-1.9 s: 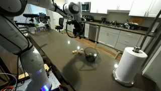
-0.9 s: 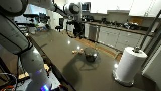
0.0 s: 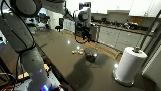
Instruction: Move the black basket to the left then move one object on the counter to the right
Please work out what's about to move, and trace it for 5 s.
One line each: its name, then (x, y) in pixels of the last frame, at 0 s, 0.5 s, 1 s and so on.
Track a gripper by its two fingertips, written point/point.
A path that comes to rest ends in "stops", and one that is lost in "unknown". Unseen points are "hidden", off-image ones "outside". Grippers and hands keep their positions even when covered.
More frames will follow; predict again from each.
black wire mesh basket: (91, 54) (91, 54) (91, 54) (91, 54) (91, 54) (91, 54) (90, 54) (89, 53) (88, 49) (84, 44) (78, 43)
gripper: (88, 42)/(84, 40) (91, 46)/(87, 43) (93, 50)/(89, 46) (94, 53)/(91, 49) (95, 56)/(92, 51) (94, 59)/(91, 55) (93, 58)/(92, 56) (93, 57)/(92, 56) (92, 51)/(92, 51) (89, 46)/(89, 46) (83, 44)/(83, 44)

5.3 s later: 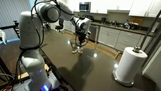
gripper: (81, 44)/(80, 44) (79, 46)/(78, 46) (79, 47)/(78, 46) (81, 45)/(78, 43) (85, 43)/(80, 41) (87, 45)/(82, 42) (85, 48)/(81, 45) (83, 52)/(79, 48) (83, 54)/(79, 50) (83, 55)/(79, 51) (83, 55)/(79, 52)

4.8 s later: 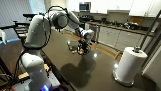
small round beige object: (81, 53) (81, 53) (82, 53) (84, 51) (88, 49) (91, 52) (93, 54) (94, 55) (94, 56) (93, 59) (93, 59)
gripper: (83, 55)/(79, 51) (82, 55)/(80, 53) (81, 54)/(80, 54) (84, 53)/(83, 52) (88, 50)/(88, 50) (91, 52)/(91, 52) (93, 55)/(93, 54) (94, 56)/(94, 56) (94, 57)/(94, 56) (95, 58)/(93, 54) (95, 55)/(93, 51)

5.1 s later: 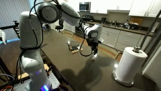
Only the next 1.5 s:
gripper: (94, 55)/(93, 51) (92, 52)/(90, 48) (92, 52)/(89, 49) (92, 51)/(88, 48)

